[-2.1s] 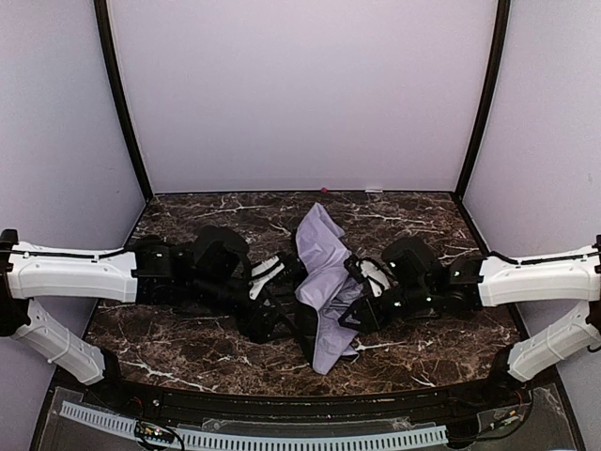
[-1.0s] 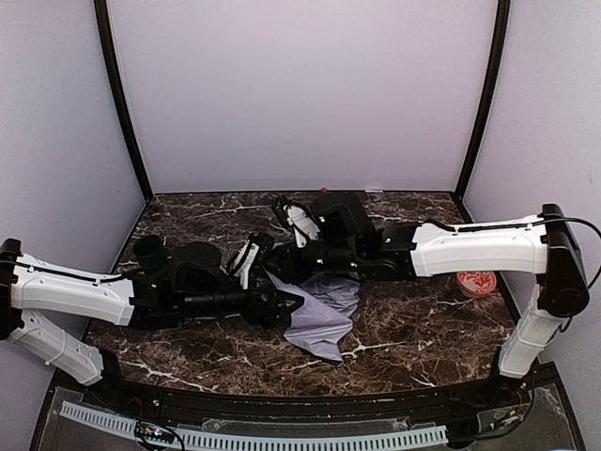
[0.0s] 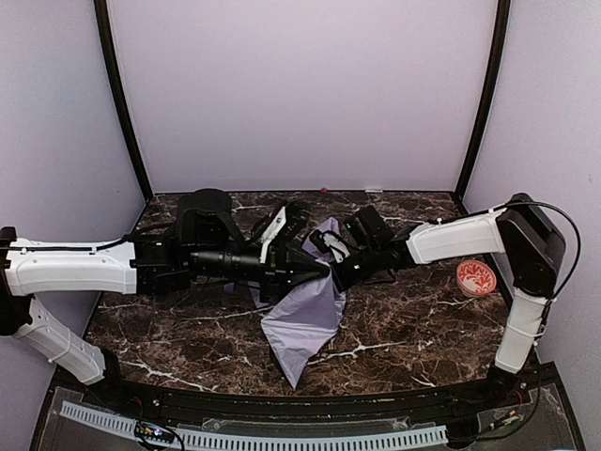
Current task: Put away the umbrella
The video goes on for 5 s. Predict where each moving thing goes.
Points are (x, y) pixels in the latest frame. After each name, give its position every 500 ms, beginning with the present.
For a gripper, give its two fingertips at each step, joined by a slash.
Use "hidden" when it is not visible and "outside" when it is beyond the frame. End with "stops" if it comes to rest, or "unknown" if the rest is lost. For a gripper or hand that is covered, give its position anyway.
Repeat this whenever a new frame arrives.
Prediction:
lavender folding umbrella: (302, 303) (305, 296) (307, 290) (309, 279) (311, 262) (316, 234) (319, 214) (321, 208) (316, 237) (308, 277) (301, 316)
robot's left gripper: (328, 268)/(328, 269) (311, 229)/(311, 229) (314, 232)/(314, 233) (318, 214)/(318, 214) (288, 195)/(300, 210) (272, 257)/(299, 284) (277, 236)/(303, 257) (281, 233)/(282, 234) (319, 260)/(320, 261) (311, 253)/(311, 254) (297, 287)/(297, 287)
robot's right gripper: (309, 290)/(323, 283) (317, 283)/(329, 279) (346, 247)/(369, 240) (314, 264)/(325, 256) (319, 242)/(319, 242) (329, 193)/(329, 193) (330, 154)/(330, 154) (327, 153)/(327, 153) (287, 220)/(287, 220) (296, 278)/(296, 278) (328, 262)/(341, 261)

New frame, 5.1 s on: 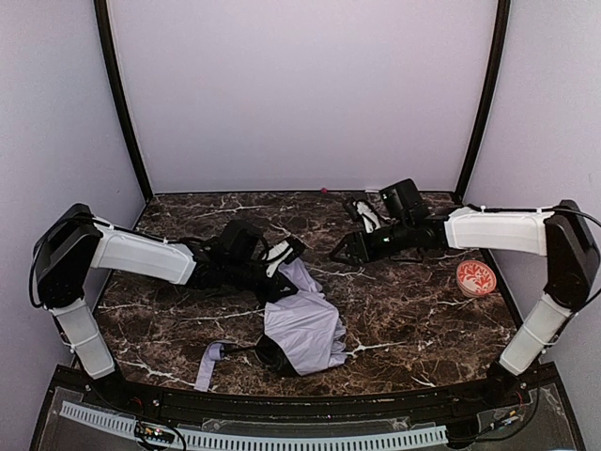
lavender folding umbrella: (299, 327) (296, 317) (293, 306) (290, 304) (286, 299) (286, 286) (296, 291) (292, 283) (289, 277) (289, 272) (289, 266)
robot's left gripper: (295, 290)/(296, 290) (295, 280)/(295, 280) (250, 233)/(265, 241) (262, 214)/(274, 229) (282, 294)/(288, 335) (287, 312)/(287, 313) (299, 267)/(299, 268) (283, 234)/(284, 235) (284, 235)/(284, 236) (277, 221)/(285, 235) (229, 189)/(249, 211)
robot's right gripper: (330, 258)/(346, 254) (307, 320)/(320, 308) (310, 314)/(319, 308) (308, 297)/(311, 296) (297, 281)/(298, 281) (302, 265)/(303, 265) (317, 243)/(333, 240) (337, 259)/(349, 245) (314, 316)/(326, 283) (296, 297)/(296, 296) (307, 260)/(308, 259)

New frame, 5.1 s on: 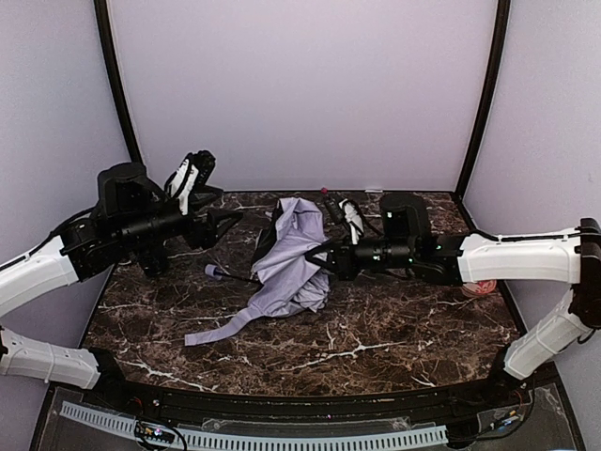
lavender folding umbrella: (289, 265) (290, 255) (291, 250) (290, 251) (291, 261) (291, 260) (291, 260) (291, 261) (290, 263) (291, 269) (293, 269)
robot's left gripper: (224, 194)/(243, 215) (239, 291)/(251, 315) (250, 311)/(256, 321) (255, 308)/(255, 309) (305, 250)/(305, 251) (307, 242)/(307, 243) (305, 252)/(305, 252) (304, 251)/(304, 251) (299, 227)/(299, 232) (286, 211)/(286, 212) (290, 199)/(290, 199)
robot's right gripper: (307, 255)/(308, 255) (312, 236)/(313, 236) (313, 233)/(313, 233) (317, 230)/(318, 230) (316, 238)/(330, 230) (316, 276)/(322, 244) (292, 273)/(299, 239) (288, 271)/(293, 238) (283, 270)/(283, 270) (292, 274)/(292, 273) (293, 271)/(293, 268)

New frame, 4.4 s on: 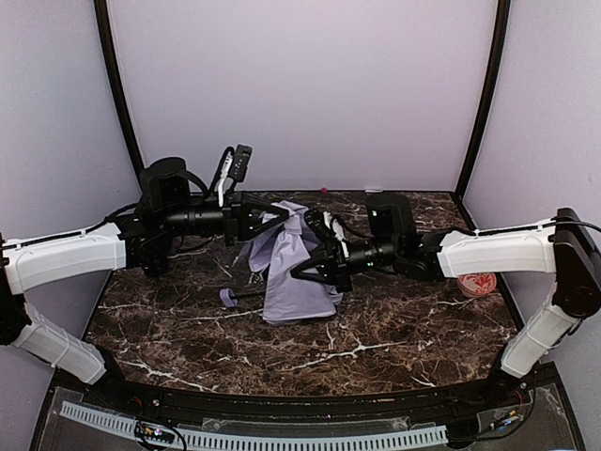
lavender folding umbrella: (291, 269) (292, 269) (300, 270) (306, 271) (297, 271) (292, 278) (291, 281) (295, 281) (300, 269) (301, 255) (301, 252)
robot's left gripper: (286, 211)/(287, 214) (289, 200)/(289, 200) (290, 224)/(290, 224) (296, 222)/(296, 223) (311, 175)/(311, 175) (303, 210)/(304, 210) (299, 237)/(299, 237) (293, 225)/(306, 235) (242, 161)/(271, 176) (249, 281)/(267, 294) (274, 281)/(293, 294)
robot's right gripper: (292, 273)/(292, 273) (292, 275)/(292, 273) (309, 270)/(315, 261) (312, 236)/(322, 233) (306, 271)/(314, 267) (315, 281)/(322, 277) (328, 256)/(339, 243) (303, 286)/(312, 270) (310, 275)/(321, 268) (308, 251)/(323, 248) (323, 268)/(339, 268)

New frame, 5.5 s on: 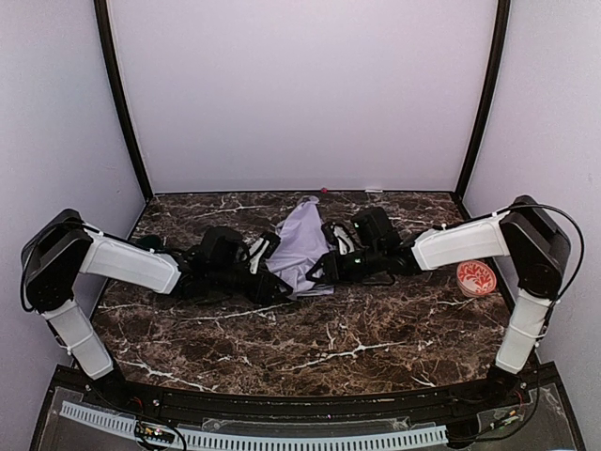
lavender folding umbrella: (300, 252) (299, 250) (301, 261) (303, 288) (306, 302) (308, 301) (308, 301) (308, 283) (308, 281) (309, 285) (310, 287)
robot's left gripper: (277, 283)/(291, 290) (289, 283)/(291, 284) (270, 250)/(270, 251) (268, 250)/(268, 251) (300, 222)/(300, 222) (305, 248)/(305, 248) (305, 251)/(305, 252) (280, 224)/(295, 236) (262, 210)/(283, 226) (283, 246)/(288, 249) (287, 253)/(288, 253)
robot's right gripper: (308, 277)/(317, 278) (305, 273)/(306, 273) (304, 238)/(304, 238) (312, 256)/(314, 255) (331, 291)/(340, 287) (335, 301)/(345, 298) (326, 284)/(338, 271) (325, 295)/(325, 294) (315, 304)/(321, 298) (325, 275)/(337, 266) (309, 264)/(321, 265)

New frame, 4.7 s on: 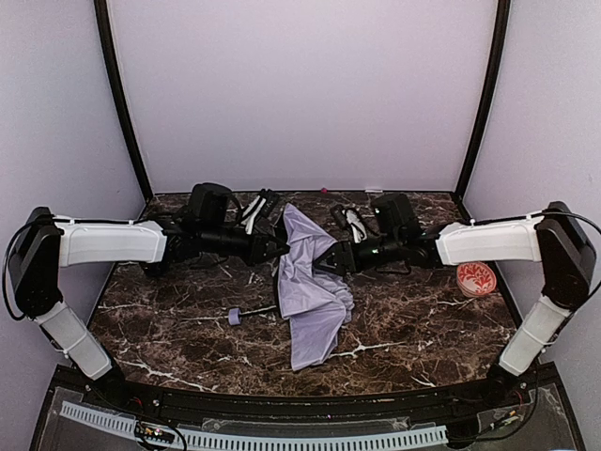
lavender folding umbrella: (310, 286) (310, 288) (311, 284) (314, 287) (318, 296) (314, 294) (314, 296) (314, 296) (315, 297) (321, 299) (327, 300)
robot's left gripper: (288, 249)/(288, 249) (286, 252)/(287, 252) (256, 245)/(256, 245) (308, 243)/(308, 243) (302, 238)/(303, 239) (272, 256)/(280, 269) (285, 284)/(296, 297) (297, 276)/(299, 282) (296, 271)/(298, 276) (287, 272)/(287, 273) (306, 264)/(311, 275)
robot's right gripper: (315, 265)/(328, 262) (311, 255)/(312, 255) (331, 256)/(331, 256) (311, 251)/(315, 251) (340, 259)/(351, 259) (317, 275)/(325, 274) (301, 292)/(308, 291) (311, 283)/(311, 282) (319, 283)/(319, 283) (346, 280)/(346, 280) (337, 284)/(341, 283)

